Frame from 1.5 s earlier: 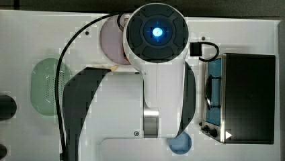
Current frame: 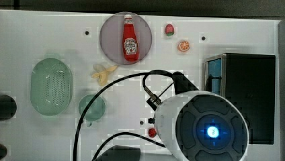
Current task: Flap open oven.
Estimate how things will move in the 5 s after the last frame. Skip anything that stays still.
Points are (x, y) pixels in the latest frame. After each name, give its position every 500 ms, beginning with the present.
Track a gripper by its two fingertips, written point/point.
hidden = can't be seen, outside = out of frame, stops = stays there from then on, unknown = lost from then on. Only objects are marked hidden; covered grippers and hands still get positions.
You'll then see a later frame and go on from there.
blue oven door with black handle: (214, 92) (214, 92) (214, 92) (214, 92) (214, 92) (214, 92) (214, 92) (213, 92) (201, 92) (190, 91) (189, 91)
gripper: (170, 120)/(162, 112) (191, 100)/(183, 95) (210, 104)/(201, 101) (221, 100)/(213, 98) (225, 101)/(217, 99) (222, 98)/(215, 96) (221, 98)/(214, 96) (215, 95)/(207, 95) (197, 91)/(190, 91) (177, 91)/(172, 91) (175, 94)/(170, 95)

